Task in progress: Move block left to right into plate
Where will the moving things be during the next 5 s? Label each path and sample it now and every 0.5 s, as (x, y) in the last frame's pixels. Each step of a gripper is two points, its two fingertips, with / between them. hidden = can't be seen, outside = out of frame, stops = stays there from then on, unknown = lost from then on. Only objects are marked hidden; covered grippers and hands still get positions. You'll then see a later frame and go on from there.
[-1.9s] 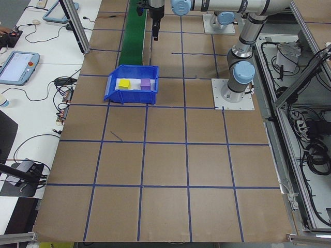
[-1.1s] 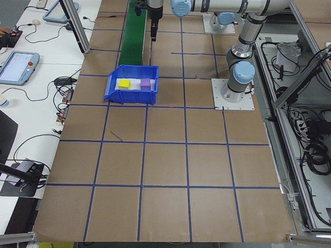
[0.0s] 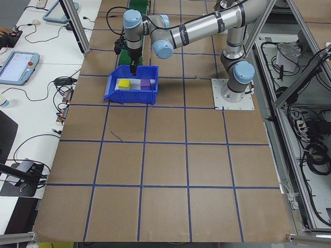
purple block: (145, 84) (145, 84) (144, 81) (141, 77) (138, 72) (136, 66) (134, 61) (132, 55) (131, 51) (132, 50) (132, 48)
robot's left gripper: (134, 74)/(137, 63) (140, 83)/(140, 71) (144, 87)/(144, 76) (145, 88)/(145, 84) (140, 81)/(140, 80) (134, 54)/(134, 53) (132, 48)/(132, 47) (131, 56)/(131, 45) (129, 55)/(130, 45) (122, 58)/(124, 48) (118, 74)/(122, 64)

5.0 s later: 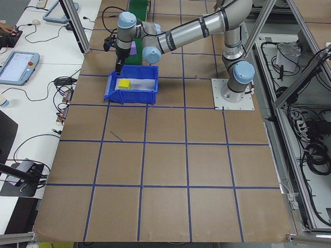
purple block: (132, 48) hidden hidden (133, 38) (133, 36) hidden hidden hidden hidden hidden hidden
yellow block: (124, 84) (124, 84) (124, 84) (124, 84) (121, 73) (124, 59) (130, 49) (131, 50) (132, 51) (132, 49) (133, 46)
robot's left gripper: (118, 74)/(122, 64) (120, 82)/(125, 72) (120, 85)/(125, 76) (122, 86)/(124, 82) (118, 76)/(120, 73) (121, 51)/(123, 47) (128, 50)/(132, 44) (129, 55)/(134, 45) (128, 51)/(133, 41) (139, 47)/(143, 37) (153, 43)/(155, 33)
robot's right gripper: outside outside outside outside (156, 4)/outside (146, 5)/outside (141, 0)/outside (141, 1)/outside stops

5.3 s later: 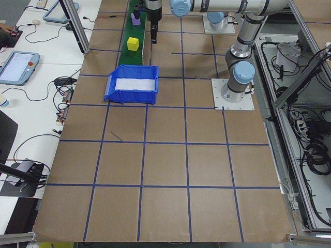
purple block: (136, 19) (136, 16) (137, 14) (137, 11) (137, 9) (138, 6) hidden hidden hidden hidden hidden
yellow block: (133, 44) (133, 41) (133, 38) (134, 35) (134, 32) (135, 30) (135, 27) (136, 24) (136, 21) (136, 19) (137, 17)
robot's right gripper: (141, 1)/outside (141, 0)/outside outside (137, 3)/(138, 1) (136, 5)/(137, 3) (139, 8)/(139, 6) (141, 8)/(141, 7) (142, 3)/(142, 1) outside outside outside

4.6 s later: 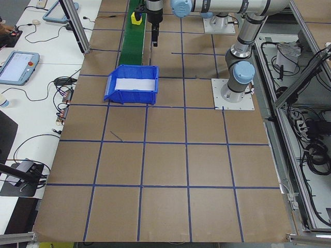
yellow block: (137, 19) (137, 16) (137, 14) (137, 11) (138, 8) (138, 6) (138, 4) (139, 2) hidden hidden hidden
robot's right gripper: outside outside outside outside outside outside outside (137, 4)/(140, 1) (138, 5)/(140, 3) (138, 5)/(139, 3) outside

